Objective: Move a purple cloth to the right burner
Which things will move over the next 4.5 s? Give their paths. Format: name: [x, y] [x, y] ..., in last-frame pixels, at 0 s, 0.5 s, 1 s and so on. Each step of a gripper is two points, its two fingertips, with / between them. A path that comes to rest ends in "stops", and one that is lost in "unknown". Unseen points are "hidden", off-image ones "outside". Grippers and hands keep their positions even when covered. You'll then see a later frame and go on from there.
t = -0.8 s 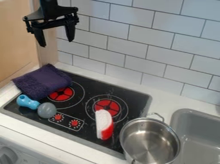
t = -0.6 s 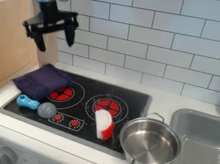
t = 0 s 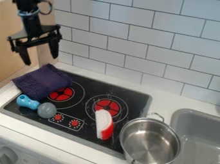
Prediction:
purple cloth: [42, 82] [43, 82] [49, 80] [56, 79] [80, 83] [106, 88] [117, 91] [127, 94] [128, 94] [129, 94]
black robot gripper: [29, 65]/[55, 58] [24, 81]/[49, 74] [31, 80]/[56, 75] [38, 80]/[62, 76] [63, 83]/[87, 80] [90, 87]/[114, 85] [101, 89]/[126, 88] [110, 91]/[135, 90] [111, 89]/[136, 87] [111, 86]/[138, 83]

